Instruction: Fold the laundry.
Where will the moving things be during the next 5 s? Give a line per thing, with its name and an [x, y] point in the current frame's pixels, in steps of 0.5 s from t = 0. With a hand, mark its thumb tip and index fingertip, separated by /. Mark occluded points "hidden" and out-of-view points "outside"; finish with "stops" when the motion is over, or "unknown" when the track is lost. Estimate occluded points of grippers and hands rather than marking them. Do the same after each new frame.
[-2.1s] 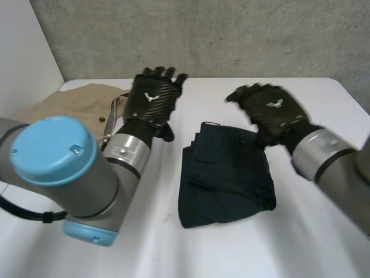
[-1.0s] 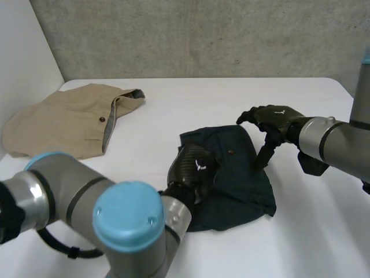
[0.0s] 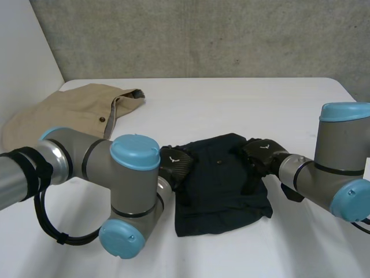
dark green shorts: [219, 186] [219, 186] [219, 186] [226, 176] [269, 150] [346, 118] [346, 125] stops
tan shorts: [68, 122] [68, 122] [68, 122] [68, 122] [68, 122] [68, 122] [68, 122] [68, 122] [104, 144] [140, 166] [175, 188]
left robot hand: [186, 202]/[195, 156] [186, 175]/[206, 118] [186, 167]/[207, 105] [186, 169]/[206, 109] [186, 173]/[205, 114] [186, 179]/[204, 122] [186, 176]/[204, 118] [134, 112]/[142, 49] [152, 139]/[165, 79] [170, 167]/[188, 108] [188, 195]/[211, 138]
right robot hand: [245, 192]/[230, 151] [273, 174]/[264, 126] [260, 214]/[251, 165] [254, 185]/[247, 148] [264, 147]/[256, 126] outside outside [348, 88]/[347, 39] [328, 120]/[321, 71] [307, 151]/[295, 102] [287, 182]/[269, 133]

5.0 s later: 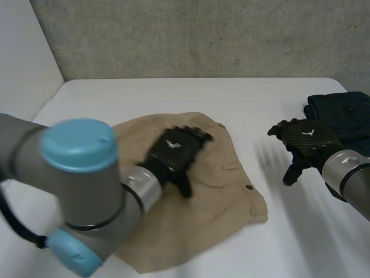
tan shorts: [175, 188] [175, 177] [175, 166] [182, 154] [189, 143] [192, 141] [189, 146] [190, 145] [192, 143] [192, 147] [191, 164]
left robot hand: [188, 195]/[211, 138] [155, 201]/[174, 153] [123, 207]/[136, 169] [128, 185]/[140, 149] [133, 164]/[144, 130] [138, 160]/[149, 123] [137, 197]/[153, 154] [137, 194]/[151, 160] [138, 173]/[149, 147] [136, 166]/[149, 137] [134, 165]/[148, 125]
right robot hand: [287, 182]/[269, 133] [271, 182]/[254, 142] [255, 181]/[239, 151] [254, 169]/[235, 143] [254, 158]/[231, 135] [245, 151]/[226, 128] [237, 153]/[225, 129] [238, 158]/[226, 135] [243, 154]/[227, 130] [245, 147]/[228, 117] [241, 143]/[224, 102]

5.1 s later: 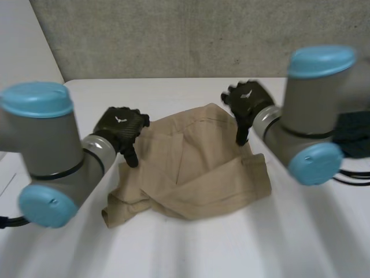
tan shorts: [190, 167] [193, 178] [191, 174] [189, 171] [188, 164] [194, 145] [201, 126] [189, 117] [183, 149] [185, 190] [191, 163]
left robot hand: [134, 164]/[147, 122] [136, 228]/[154, 187] [134, 218]/[150, 182] [132, 209]/[146, 177] [131, 190]/[142, 162] [132, 138]/[140, 110] [133, 86]/[139, 58] [133, 111]/[139, 85] [123, 173]/[135, 145] [116, 224]/[133, 193] [138, 147]/[146, 117]
right robot hand: [240, 142]/[224, 98] [288, 213]/[264, 177] [275, 206]/[256, 175] [262, 198]/[247, 173] [253, 184]/[241, 162] [259, 141]/[246, 116] [265, 97]/[250, 71] [246, 109]/[230, 83] [255, 168]/[233, 146] [272, 222]/[246, 203] [252, 146]/[237, 120]

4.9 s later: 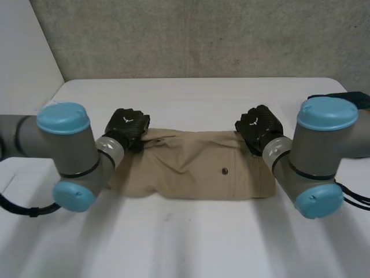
tan shorts: [192, 164] [187, 158] [186, 156] [186, 156] [185, 155] [185, 155] [187, 160] [188, 164] [189, 169] [190, 174] [188, 174]
left robot hand: [139, 149]/[147, 124] [135, 135]/[143, 92] [135, 147]/[147, 104] [121, 135]/[129, 93] [126, 135]/[134, 88] [131, 141]/[140, 93] [129, 141]/[140, 90] [128, 141]/[139, 87] [145, 167]/[153, 116] [166, 200]/[172, 152] [171, 186]/[184, 133]
right robot hand: [252, 151]/[238, 127] [250, 127]/[233, 88] [260, 185]/[240, 141] [255, 187]/[245, 158] [269, 192]/[256, 158] [258, 187]/[251, 161] [213, 195]/[199, 173] [167, 202]/[146, 186] [182, 200]/[162, 174] [211, 196]/[195, 157] [218, 200]/[203, 155]

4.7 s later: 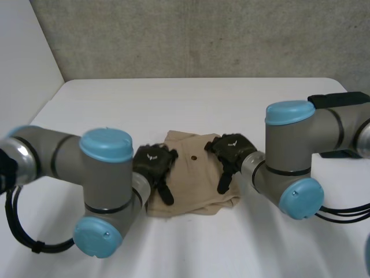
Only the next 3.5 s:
tan shorts: [190, 174] [188, 174] [191, 171] [215, 159] [239, 146] [273, 117] [324, 94] [339, 107]
left robot hand: [170, 202]/[176, 154] [172, 175]/[189, 119] [175, 155]/[201, 92] [180, 160]/[208, 97] [185, 165]/[214, 102] [189, 169]/[220, 106] [190, 170]/[220, 106] [192, 170]/[221, 106]
right robot hand: [221, 191]/[206, 148] [216, 207]/[201, 160] [218, 213]/[201, 167] [243, 186]/[227, 149] [267, 159]/[252, 130] [299, 113]/[287, 89] [344, 98]/[342, 70] outside

